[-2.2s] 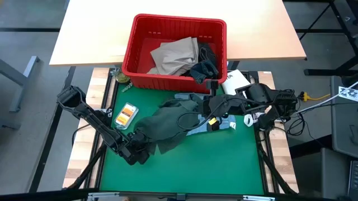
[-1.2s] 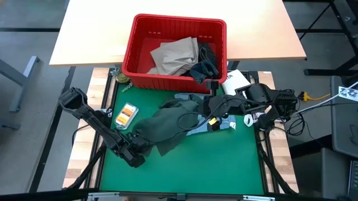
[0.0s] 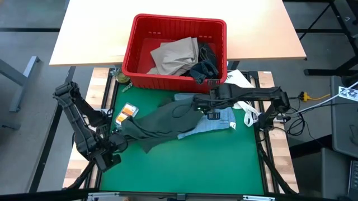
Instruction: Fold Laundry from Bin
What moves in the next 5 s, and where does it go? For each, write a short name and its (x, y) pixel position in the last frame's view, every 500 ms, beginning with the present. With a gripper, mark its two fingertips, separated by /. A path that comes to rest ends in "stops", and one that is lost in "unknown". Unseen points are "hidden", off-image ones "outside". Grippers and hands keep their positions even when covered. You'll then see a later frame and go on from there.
left gripper: (124, 134)/(125, 136) (121, 134)/(124, 137) (122, 135)/(130, 141) (125, 137)/(134, 142) (125, 137)/(132, 142) (126, 137)/(129, 140) stops
right gripper: (196, 104)/(196, 107) (196, 104)/(196, 106) (196, 104)/(196, 106) (196, 104)/(196, 106) (196, 104)/(196, 106) (195, 103)/(195, 106) (193, 100)/(193, 107) (194, 97)/(194, 106) (192, 113)/(195, 122) (194, 129)/(199, 136) (195, 131)/(200, 137)

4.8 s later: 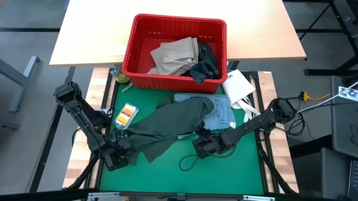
dark green button-up shirt: (163, 127) (163, 127) (163, 127) (164, 129) (167, 129) (175, 136) (183, 148) (189, 157) stops
left gripper: (125, 139)/(127, 141) (125, 139)/(127, 141) (125, 139)/(127, 141) (125, 139)/(126, 141) (123, 140)/(124, 141) (123, 141)/(125, 143) (121, 144)/(128, 147) (121, 144)/(131, 147) (124, 141)/(133, 145) stops
right gripper: (195, 130)/(201, 137) (194, 131)/(199, 137) (195, 133)/(196, 135) (191, 135)/(192, 136) (196, 136)/(197, 138) (211, 158)/(213, 160) (228, 174)/(229, 176) (239, 180)/(240, 183) (236, 176)/(239, 183) (230, 168)/(234, 176) (191, 134)/(195, 142)

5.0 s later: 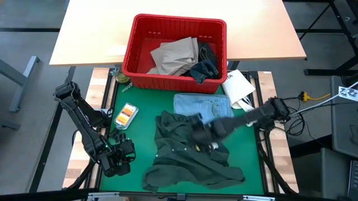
left gripper: (124, 141)/(133, 145) (124, 142)/(133, 146) (124, 142)/(133, 146) (124, 142)/(133, 146) (129, 139)/(138, 143) (136, 134)/(144, 139) (146, 127)/(153, 134) (158, 118)/(162, 127) (169, 115)/(170, 123) (175, 115)/(174, 124) (173, 119)/(173, 122)
right gripper: (191, 134)/(195, 142) (176, 119)/(180, 128) (179, 124)/(183, 131) (181, 128)/(182, 130) (185, 133)/(186, 135) (190, 138)/(192, 140) (200, 137)/(201, 139) (205, 137)/(206, 140) stops

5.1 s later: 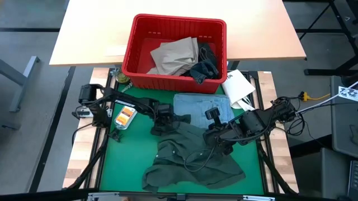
dark green button-up shirt: (191, 157) (190, 152) (186, 144) (184, 140) stops
left gripper: (173, 119)/(173, 122) (154, 120)/(154, 122) (139, 116)/(139, 118) (137, 111)/(137, 114) (141, 109)/(141, 113) (143, 111)/(143, 116) (140, 119)/(142, 125) (138, 127)/(140, 134) (130, 143)/(136, 149) (136, 157)/(142, 164) (139, 165)/(143, 171)
right gripper: (205, 138)/(206, 140) (208, 124)/(209, 126) (203, 110)/(204, 112) (200, 104)/(201, 107) (202, 104)/(203, 107) (203, 105)/(204, 110) (202, 111)/(204, 117) (202, 116)/(204, 124) (207, 135)/(211, 143) (205, 147)/(210, 155) (205, 154)/(210, 160)

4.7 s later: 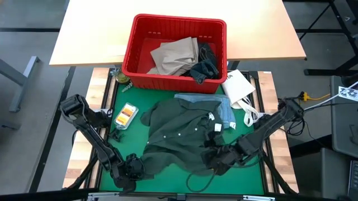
left gripper: (138, 163)/(144, 170) (139, 167)/(143, 171) (140, 170)/(141, 173) (136, 169)/(138, 171) (134, 168)/(136, 171) (134, 167)/(136, 170) (133, 167)/(136, 170) (134, 171)/(139, 176) (134, 171)/(140, 177) (141, 174)/(145, 178) (146, 172)/(148, 174)
right gripper: (204, 152)/(210, 159) (206, 156)/(211, 161) (208, 160)/(211, 164) (208, 160)/(211, 163) (209, 160)/(211, 162) (209, 160)/(211, 162) (209, 160)/(211, 162) (209, 160)/(211, 162) (209, 160)/(211, 162) (205, 161)/(209, 166) (195, 167)/(200, 174)

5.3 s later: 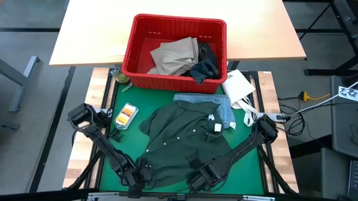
dark green button-up shirt: (182, 143) (184, 143) (185, 142) (184, 142) (184, 142) (183, 142) (183, 143) (180, 144) (174, 136) (172, 125) (173, 130)
left gripper: (148, 170)/(150, 172) (154, 157)/(156, 159) (156, 152)/(157, 155) (150, 155)/(152, 157) (145, 158)/(146, 160) (140, 159)/(142, 162) (139, 160)/(140, 162) (129, 160)/(131, 163) (119, 136)/(121, 138) (116, 110)/(118, 112) (124, 131)/(125, 133)
right gripper: (187, 170)/(192, 178) (172, 170)/(176, 178) (166, 162)/(169, 170) (184, 168)/(189, 174) (202, 173)/(208, 179) (213, 170)/(219, 175) (215, 170)/(218, 173) (211, 171)/(212, 173) (206, 154)/(208, 157) (201, 135)/(203, 137) (204, 145)/(205, 147)

